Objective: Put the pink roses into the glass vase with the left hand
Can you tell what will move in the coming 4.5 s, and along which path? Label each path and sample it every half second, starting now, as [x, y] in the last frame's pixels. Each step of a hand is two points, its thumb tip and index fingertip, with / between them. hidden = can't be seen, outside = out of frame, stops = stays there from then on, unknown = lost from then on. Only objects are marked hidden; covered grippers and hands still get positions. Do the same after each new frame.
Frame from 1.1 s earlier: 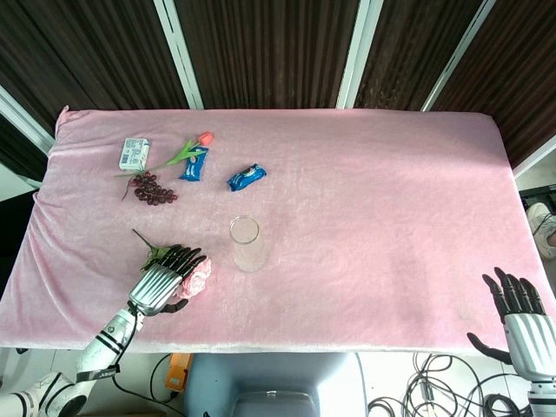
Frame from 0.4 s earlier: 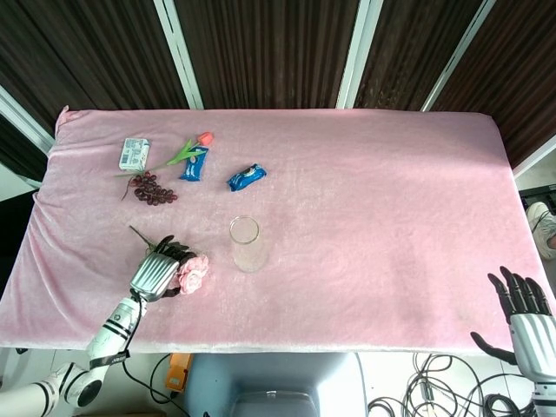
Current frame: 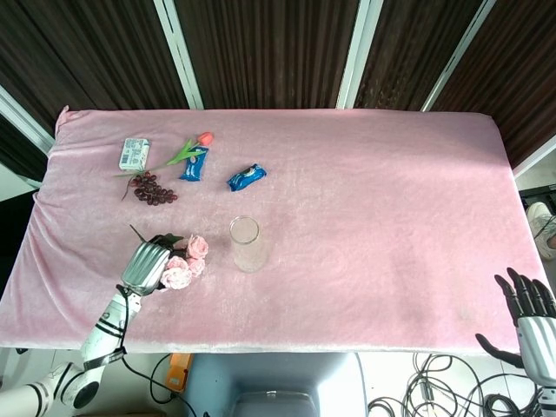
pink rose bouquet: [175, 258] [149, 233] [175, 203] [211, 193] [221, 189] [226, 196] [238, 209] [251, 214] stops
left robot hand: [175, 276]/[186, 254] [164, 231]/[150, 218] [190, 183]/[175, 170] [224, 169]/[210, 157] [230, 162]/[218, 153] [234, 174]/[223, 164] [247, 198]/[238, 183] [262, 230]/[253, 169] [252, 246]/[247, 169] [129, 288]/[134, 235]
right robot hand: [477, 334]/[496, 276] [474, 337]/[492, 277] [477, 334]/[495, 276] [488, 336]/[511, 277] [495, 338]/[521, 278] [499, 337]/[526, 277] [502, 337]/[531, 277] [501, 338]/[531, 278] [500, 339]/[528, 279] [490, 335]/[513, 277]

